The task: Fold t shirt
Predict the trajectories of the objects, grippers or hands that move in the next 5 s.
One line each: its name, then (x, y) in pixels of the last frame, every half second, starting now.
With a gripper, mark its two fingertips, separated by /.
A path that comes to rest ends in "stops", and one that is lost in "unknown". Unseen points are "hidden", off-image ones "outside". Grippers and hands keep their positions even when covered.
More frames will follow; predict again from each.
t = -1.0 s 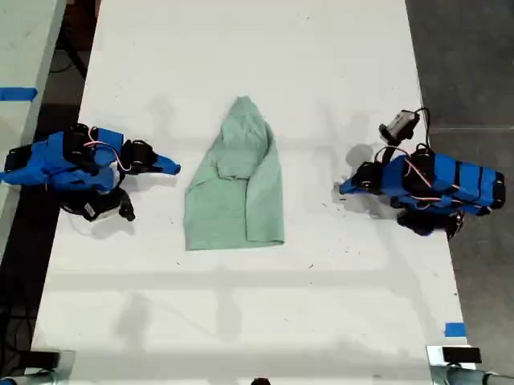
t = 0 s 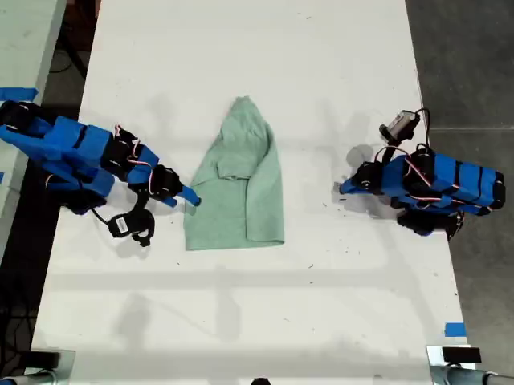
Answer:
robot's left gripper: (183, 206)/(197, 205) (187, 207)/(200, 206) (185, 204)/(185, 204) (216, 197)/(216, 197) (244, 202)/(260, 204) (210, 162)/(210, 162) (181, 168)/(181, 168) stops

